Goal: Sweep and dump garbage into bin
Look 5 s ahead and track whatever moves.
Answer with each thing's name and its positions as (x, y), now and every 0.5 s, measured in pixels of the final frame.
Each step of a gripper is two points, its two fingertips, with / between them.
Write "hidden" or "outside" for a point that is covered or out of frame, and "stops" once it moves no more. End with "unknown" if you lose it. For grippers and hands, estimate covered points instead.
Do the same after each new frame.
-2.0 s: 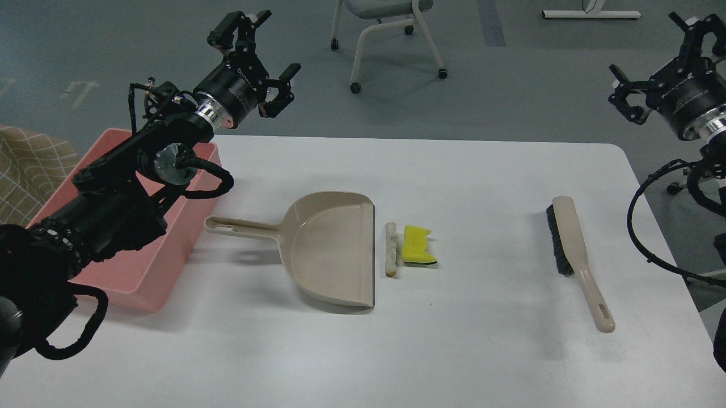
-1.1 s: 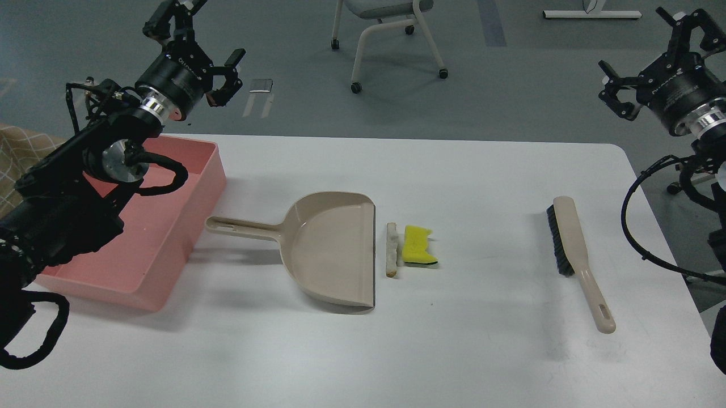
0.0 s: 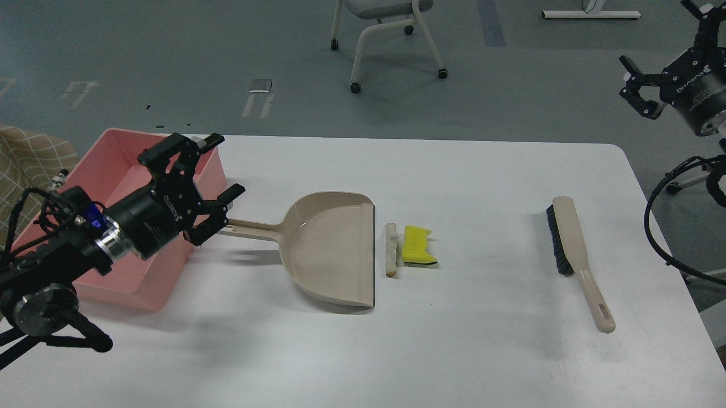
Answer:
beige dustpan: (315, 245) (315, 245) (315, 245) (315, 245) (315, 243) (315, 243) (315, 243) (315, 242) (320, 233) (318, 212) (323, 194)
robot's left gripper: (219, 137)/(239, 182) (233, 208)/(238, 239) (222, 222)/(223, 249) (231, 206)/(233, 233) (247, 205)/(250, 234) (244, 208)/(246, 236) (243, 202)/(244, 230) (252, 205)/(252, 220) (253, 211)/(253, 212) (248, 188)/(248, 188) (254, 157)/(254, 157)
robot's right gripper: (689, 0)/(629, 52) outside/(643, 49) (714, 2)/(652, 53) (725, 1)/(661, 53) outside/(664, 56) outside/(665, 59) outside/(664, 62) outside/(666, 64) outside/(666, 64) outside/(723, 45) outside

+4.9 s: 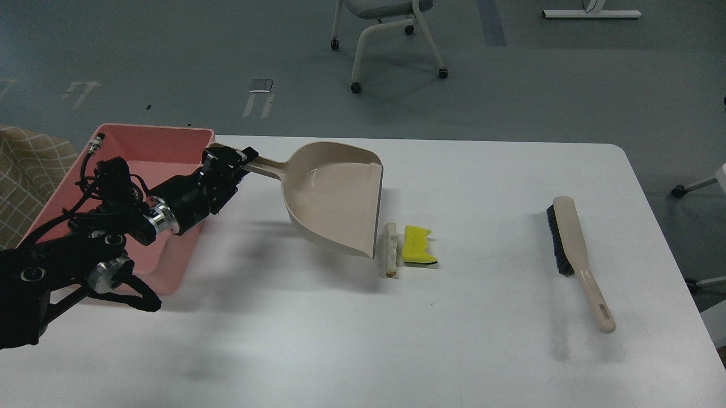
beige dustpan: (320, 194) (353, 198) (340, 205) (327, 204) (315, 205) (306, 216) (301, 220) (298, 224) (313, 226) (325, 228) (326, 228)
robot's left gripper: (247, 158)/(247, 158) (289, 162)/(289, 162) (278, 169)/(278, 169) (259, 166)/(259, 166) (248, 166)/(248, 166) (245, 186)/(245, 186) (237, 191)/(237, 192) (235, 191)/(234, 191) (242, 193)/(242, 193) (260, 196)/(260, 196) (265, 197)/(265, 197)
robot's right gripper: outside outside (674, 124)/(710, 146) (656, 152)/(690, 171) (635, 178)/(669, 197) (628, 206)/(662, 224) (623, 213)/(657, 231) (624, 210)/(657, 228) (627, 220)/(662, 237) (626, 224)/(661, 241) (612, 248)/(639, 260)

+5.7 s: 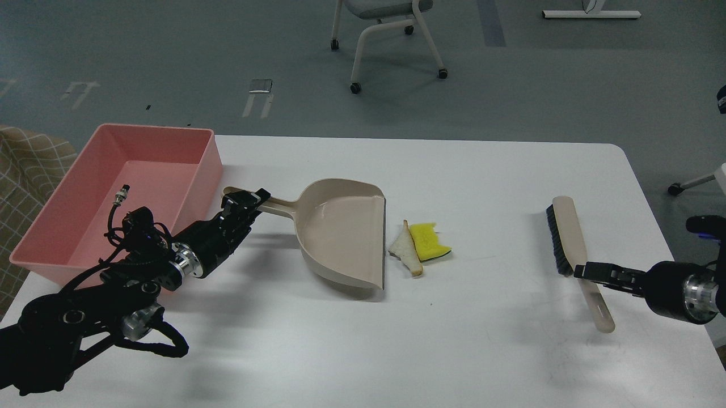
beige dustpan: (328, 228) (327, 227) (327, 228) (325, 223) (324, 237) (326, 237) (330, 236) (329, 223) (326, 197) (322, 177) (319, 177)
beige hand brush: (576, 256) (561, 250) (540, 241) (505, 249) (480, 253) (437, 251) (395, 228) (444, 197) (541, 210) (597, 246) (583, 256)
triangular bread slice: (406, 249) (406, 249) (406, 249) (406, 249) (406, 249) (374, 250) (324, 248) (324, 237) (324, 213) (323, 194) (320, 193)
yellow sponge piece: (429, 243) (429, 243) (429, 243) (429, 243) (429, 243) (397, 238) (343, 225) (333, 207) (331, 182) (327, 161) (325, 162)
robot's left gripper: (264, 197)/(264, 198) (264, 196)/(264, 197) (265, 199)/(265, 200) (260, 195)/(259, 196) (260, 212)/(259, 213) (261, 214)/(261, 215) (266, 213)/(266, 214) (261, 198)/(261, 199) (252, 168)/(252, 171) (249, 157)/(249, 160) (247, 158)/(247, 160)
robot's right gripper: (577, 274)/(598, 281) (582, 284)/(582, 284) (561, 272)/(561, 272) (510, 279)/(510, 279) (490, 281)/(490, 281) (444, 277)/(444, 277) (391, 267)/(391, 267) (432, 230)/(432, 230) (584, 242)/(584, 242) (598, 276)/(598, 276) (576, 278)/(609, 290)

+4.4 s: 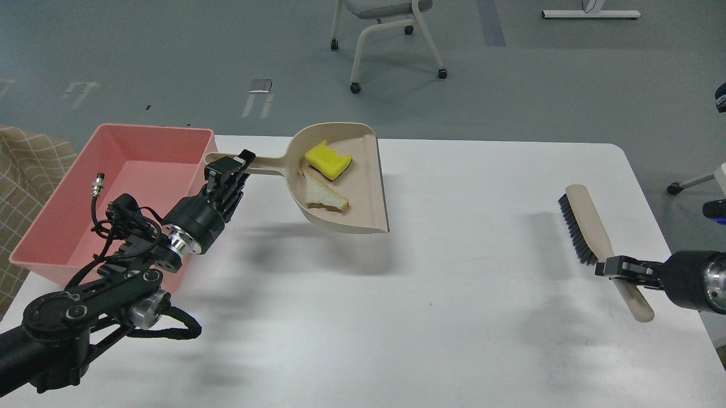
beige dustpan: (322, 177) (320, 177) (314, 175) (274, 149) (217, 129) (138, 138) (58, 150) (38, 134) (161, 106) (287, 135) (364, 187)
beige hand brush: (599, 245) (586, 254) (565, 261) (560, 263) stops
triangular bread slice: (323, 194) (321, 194) (316, 191) (278, 168) (227, 151) (154, 164) (78, 180) (146, 230) (153, 228) stops
yellow sponge piece: (328, 161) (326, 162) (320, 159) (282, 136) (231, 119) (174, 135) (117, 153) (166, 230) (165, 233) (165, 233) hidden
robot's left gripper: (249, 157)/(250, 160) (248, 158)/(248, 160) (241, 155)/(241, 157) (198, 134)/(198, 137) (129, 115)/(130, 119) (12, 121)/(13, 125) outside outside outside (215, 97)/(215, 100) (302, 156)/(302, 159)
robot's right gripper: (603, 273)/(603, 273) (580, 279)/(600, 286) (585, 255)/(625, 272) (624, 57)/(622, 105) (685, 38)/(643, 90) (690, 46)/(645, 97) (685, 61)/(641, 110) (693, 63)/(644, 110) (699, 68)/(649, 115) (682, 28)/(628, 78) (653, 24)/(601, 74)

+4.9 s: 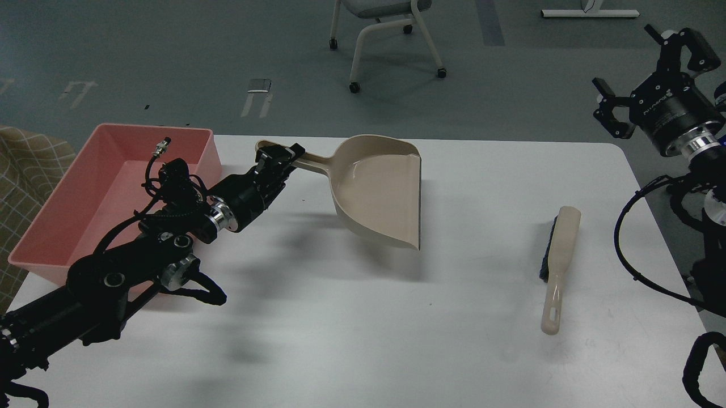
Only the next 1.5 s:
beige dustpan: (363, 185) (369, 211) stops
robot's left gripper: (299, 152)/(298, 155) (309, 176)/(304, 192) (280, 173)/(270, 201) (243, 114)/(235, 147)

